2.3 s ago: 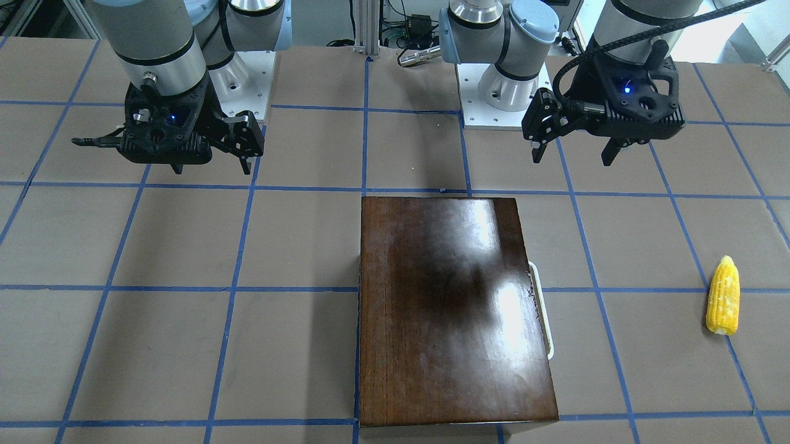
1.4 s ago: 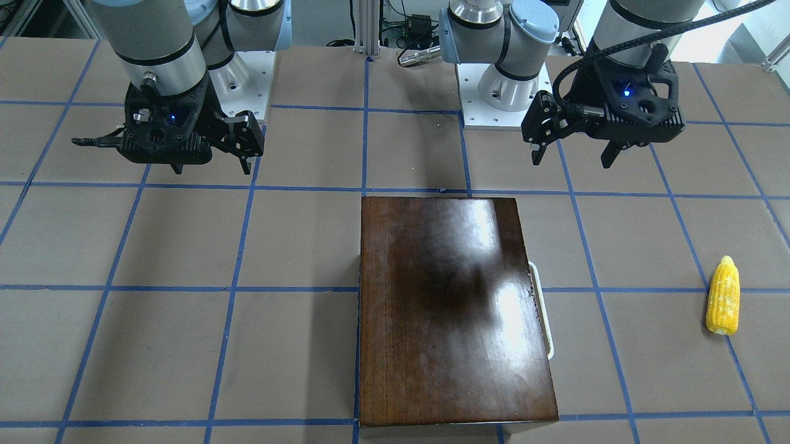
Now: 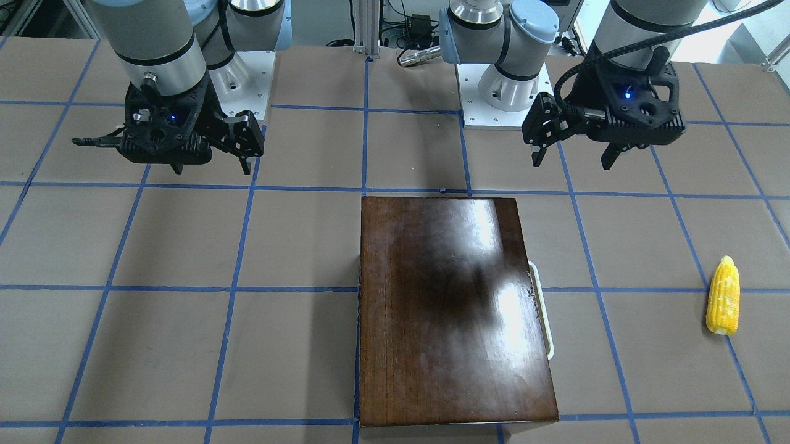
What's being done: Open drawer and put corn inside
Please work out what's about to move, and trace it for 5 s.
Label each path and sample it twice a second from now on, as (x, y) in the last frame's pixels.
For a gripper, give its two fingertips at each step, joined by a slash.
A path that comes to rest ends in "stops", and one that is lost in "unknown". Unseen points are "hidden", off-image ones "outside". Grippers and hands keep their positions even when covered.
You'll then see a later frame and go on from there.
robot's left gripper: (600, 166)/(537, 163) (600, 168)/(537, 166) (601, 170)/(538, 168) (605, 169)/(541, 167) (603, 171)/(540, 170) (621, 172)/(557, 170) (629, 225)/(572, 218) (618, 278)/(568, 268) (596, 303)/(550, 293) (583, 308)/(539, 297) (580, 313)/(537, 302)

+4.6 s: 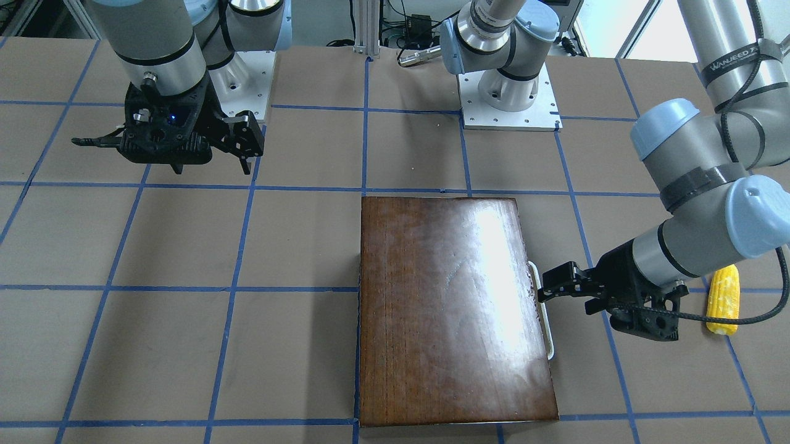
wooden drawer with white handle: (462, 310) (462, 310) (463, 310) (465, 310) (491, 310) (516, 310) (529, 310) (540, 310) stops
robot's left gripper: (582, 309)/(539, 298) (579, 315)/(537, 304) (577, 317)/(535, 306) (578, 321)/(536, 311) (607, 320)/(567, 313) (631, 316)/(593, 312) (649, 313)/(612, 312) (659, 309)/(621, 308) (703, 293)/(659, 291) (760, 286)/(714, 271) (755, 301)/(714, 272)

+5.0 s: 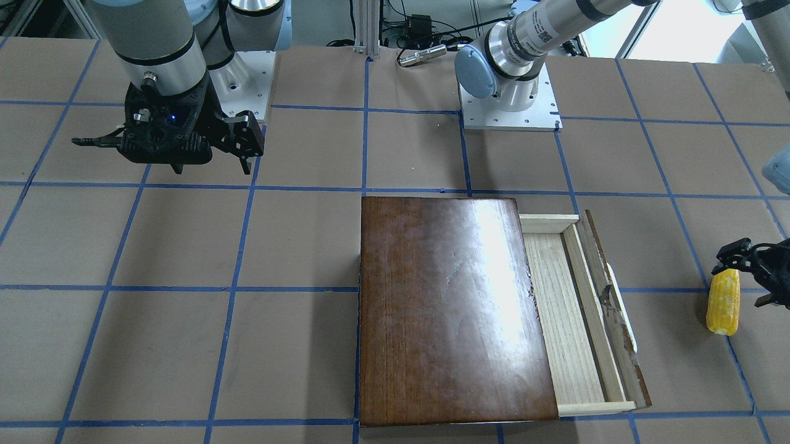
yellow corn cob: (723, 296) (723, 296) (722, 297) (729, 296) (752, 290) (748, 273) (702, 274) (648, 278) (616, 287) (585, 297) (561, 304)
robot's left gripper: (754, 301)/(714, 273) (741, 301)/(704, 276) (736, 300)/(706, 280) (732, 296)/(717, 287) (755, 289)/(743, 281) (756, 265)/(742, 259) (698, 253)/(683, 249) (632, 263)/(617, 261) (603, 276)/(590, 273) (578, 284)/(565, 282) (589, 288)/(550, 281)

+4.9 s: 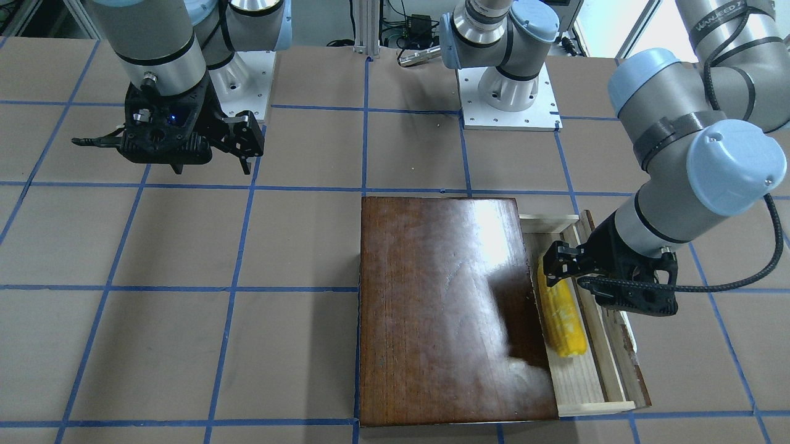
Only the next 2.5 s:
robot's left gripper: (583, 287)/(553, 282) (593, 288)/(552, 282) (617, 278)/(563, 269) (621, 222)/(556, 210) (593, 167)/(528, 154) (595, 162)/(529, 151)

